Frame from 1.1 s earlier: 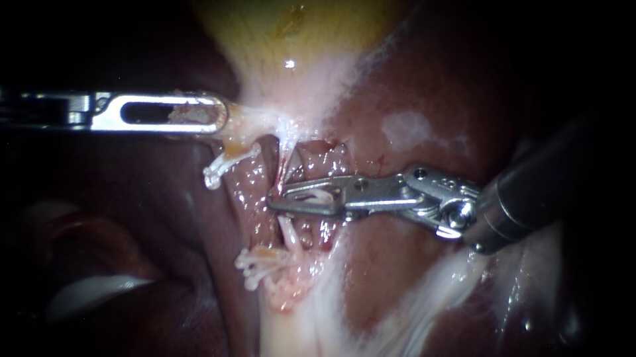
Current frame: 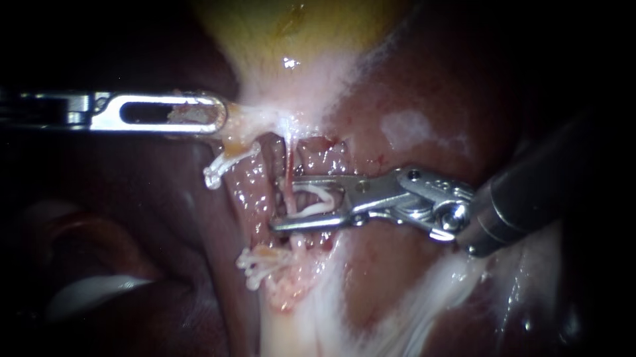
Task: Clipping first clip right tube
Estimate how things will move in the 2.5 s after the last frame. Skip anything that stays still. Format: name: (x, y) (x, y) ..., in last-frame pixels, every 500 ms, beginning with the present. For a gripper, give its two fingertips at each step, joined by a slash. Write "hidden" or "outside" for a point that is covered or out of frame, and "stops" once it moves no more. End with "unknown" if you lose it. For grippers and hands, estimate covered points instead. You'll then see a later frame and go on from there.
white surgical clip: (309, 202) (298, 219) (288, 236) (281, 243) stops
right gripper: (282, 184)/(272, 226) (269, 202)/(264, 245) (255, 220)/(257, 264) (247, 228)/(252, 274) (249, 231)/(254, 267) (248, 236)/(253, 262)

